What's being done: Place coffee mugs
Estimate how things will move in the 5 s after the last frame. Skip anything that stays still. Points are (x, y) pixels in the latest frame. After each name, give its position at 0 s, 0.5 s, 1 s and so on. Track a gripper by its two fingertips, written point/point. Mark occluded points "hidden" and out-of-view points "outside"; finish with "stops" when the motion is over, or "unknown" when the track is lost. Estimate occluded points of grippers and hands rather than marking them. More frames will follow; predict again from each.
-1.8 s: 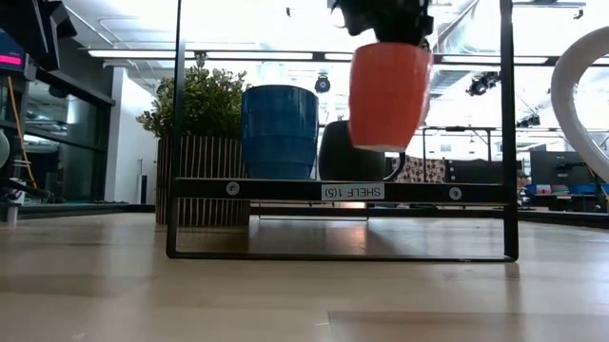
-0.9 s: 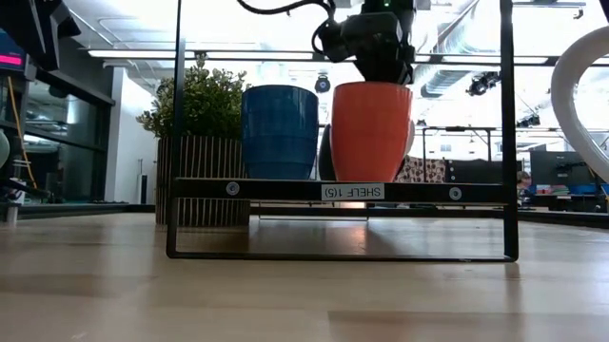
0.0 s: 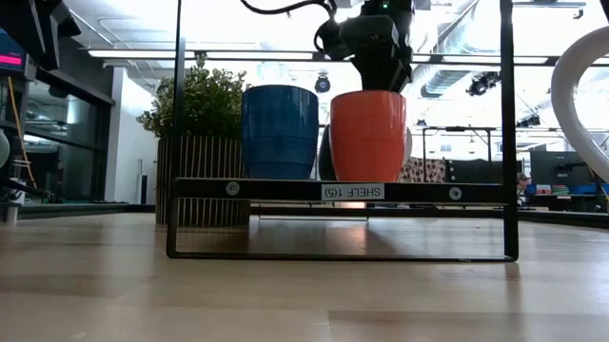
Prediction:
robot's left gripper: (49, 68)/(36, 55) (51, 67)/(34, 54) (51, 66)/(35, 53) (53, 63)/(36, 50) (58, 57)/(43, 43) (98, 11)/outside (119, 38)/(113, 12) (107, 47)/(99, 22) stops
robot's right gripper: (369, 122)/(374, 125) (366, 59)/(370, 66) (411, 21)/(413, 26) (487, 26)/(487, 34) (536, 42)/(535, 53) outside outside outside outside outside (591, 117)/(591, 117)

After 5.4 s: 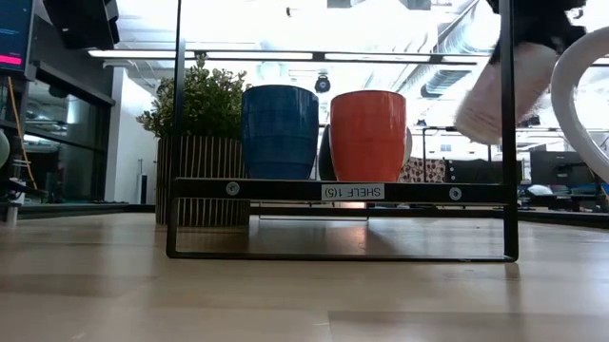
pale pink textured mug: (506, 93) (435, 78) (363, 63) (320, 73) (306, 95) (297, 122) (295, 139) (296, 148) (295, 154) stops
robot's left gripper: (108, 47)/(100, 22) (109, 47)/(100, 23) (115, 49)/(106, 25) (116, 49)/(107, 25) (121, 50)/(113, 27) stops
robot's right gripper: (489, 64)/(489, 64) (413, 17)/(413, 17) (356, 32)/(356, 32) (314, 49)/(314, 49) (295, 77)/(295, 77) (284, 106)/(284, 106) (283, 116)/(283, 116) (283, 128)/(283, 128) (280, 131)/(280, 131) (282, 139)/(282, 139) (275, 136)/(280, 140)

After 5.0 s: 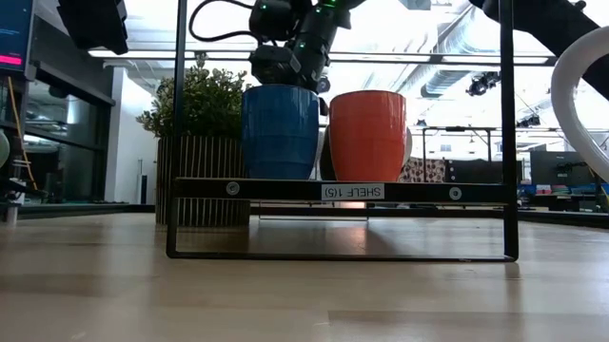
robot's right gripper: (275, 136)/(280, 140) (281, 88)/(288, 96) (273, 35)/(277, 46) (274, 58)/(277, 68) (275, 88)/(279, 95) (275, 100)/(279, 106) (277, 95)/(281, 102) (355, 70)/(354, 78) (373, 83)/(371, 88) (367, 88)/(365, 93) (363, 98)/(361, 101)

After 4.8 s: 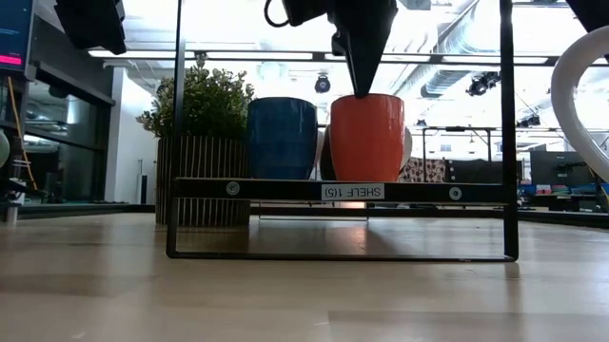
robot's left gripper: (123, 51)/(117, 29) (123, 50)/(118, 28) (123, 50)/(118, 28) (126, 48)/(120, 25) outside outside outside outside outside outside outside
robot's right gripper: (364, 94)/(362, 98) (361, 100)/(360, 103) (360, 14)/(359, 23) outside outside outside outside/(556, 2) outside outside outside outside

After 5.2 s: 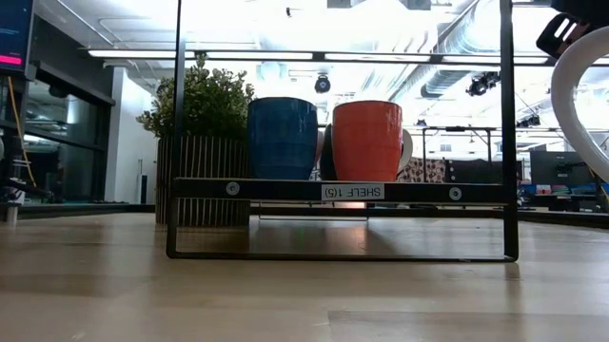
green faceted mug: (0, 149) (0, 149) (0, 149) (0, 149) (0, 149) (2, 90) (74, 27) (191, 52) (249, 82) (267, 107) (271, 117)
robot's left gripper: outside outside outside outside outside outside outside (203, 21)/(203, 21) (260, 50)/(260, 50) (269, 82)/(270, 82) (269, 89)/(269, 88)
robot's right gripper: outside outside/(565, 6) outside/(565, 6) outside/(565, 8) outside/(566, 13) stops

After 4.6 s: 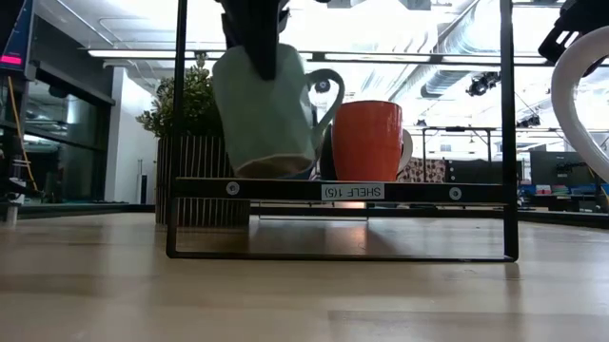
green faceted mug: (269, 112) (271, 118) (277, 123) stops
robot's left gripper: (270, 82)/(270, 81) (270, 93)/(270, 90) (288, 70)/(289, 64) (290, 0)/outside (194, 43)/(190, 35) (209, 92)/(207, 88) (222, 97)/(220, 94) (212, 51)/(211, 45) outside outside (30, 1)/outside
robot's right gripper: outside/(566, 17) outside/(566, 17) outside/(572, 15) (598, 0)/(581, 21) (601, 4)/(584, 25) (607, 2)/(589, 23) outside/(593, 23) outside/(594, 26) outside outside outside

